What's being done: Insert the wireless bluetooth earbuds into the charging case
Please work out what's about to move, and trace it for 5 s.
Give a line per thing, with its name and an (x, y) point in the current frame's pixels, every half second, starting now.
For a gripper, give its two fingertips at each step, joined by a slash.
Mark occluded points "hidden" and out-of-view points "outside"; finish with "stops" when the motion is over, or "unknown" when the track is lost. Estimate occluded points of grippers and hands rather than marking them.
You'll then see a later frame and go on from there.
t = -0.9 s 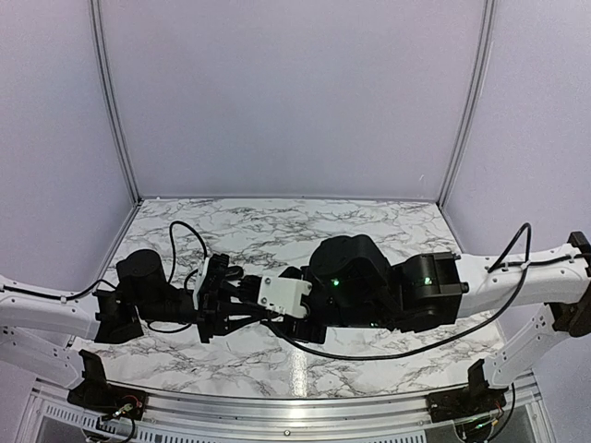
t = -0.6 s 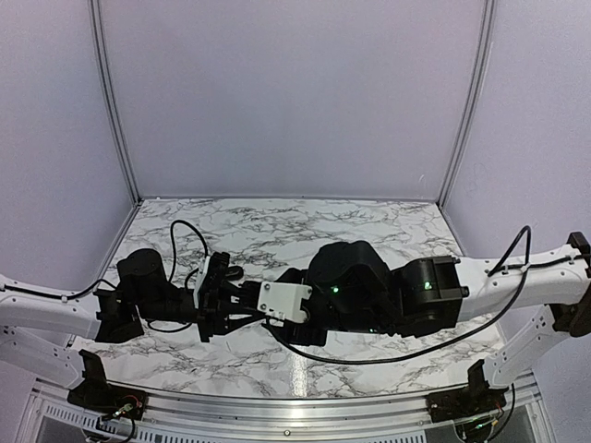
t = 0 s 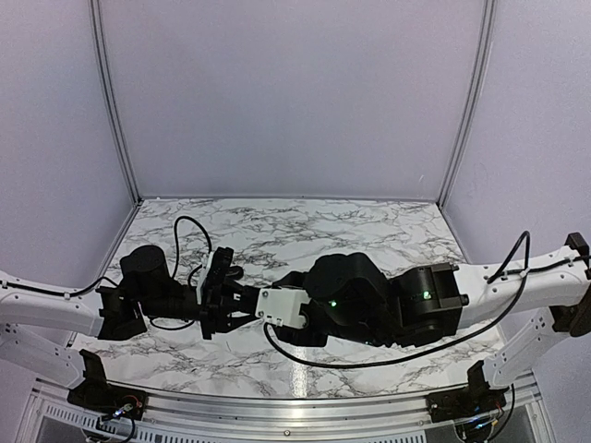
black earbud charging case: hidden (268, 280) (269, 283) (271, 288) (272, 291) (272, 293) (272, 295) (272, 294) (271, 290) stops
robot's left gripper: (266, 300)/(266, 308) (265, 295)/(265, 304) (262, 285)/(264, 293) (265, 292)/(267, 300) (267, 295)/(268, 304) (267, 296)/(268, 305) (266, 300)/(267, 309) (266, 297)/(267, 305) (264, 293)/(266, 302) stops
robot's right gripper: (269, 320)/(275, 288) (269, 322)/(277, 283) (289, 296)/(302, 259) (277, 281)/(285, 261) (269, 291)/(275, 275) (268, 290)/(272, 279) (264, 296)/(268, 285) (269, 287)/(277, 265) (280, 282)/(290, 259) (280, 288)/(290, 267) (278, 293)/(287, 272)

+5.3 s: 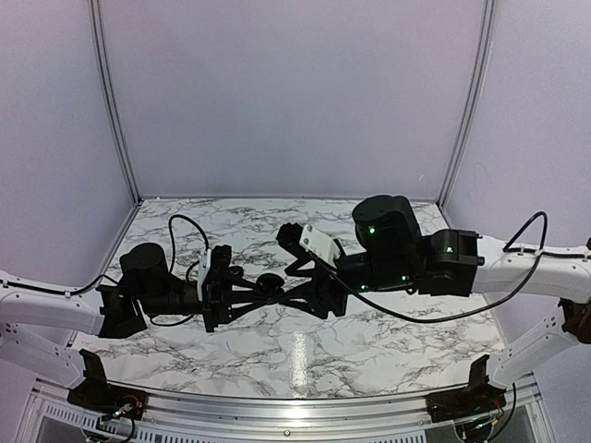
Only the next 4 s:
black earbud charging case: (270, 288) (271, 292) (272, 297) (272, 299) (272, 294) (269, 281) (250, 277) (232, 273) (231, 273)
robot's left gripper: (264, 291)/(265, 300) (264, 292)/(265, 301) (266, 300)/(266, 310) (266, 300)/(266, 310) (264, 298)/(264, 307) (261, 280)/(264, 285) (209, 241)/(216, 243) (190, 261)/(196, 264) (194, 264)/(200, 268)
robot's right gripper: (279, 300)/(287, 272) (278, 293)/(282, 275) (272, 307)/(278, 277) (271, 315)/(272, 291) (269, 311)/(271, 290) (289, 281)/(303, 248) (302, 271)/(320, 239) (306, 278)/(323, 245) (306, 275)/(326, 240)

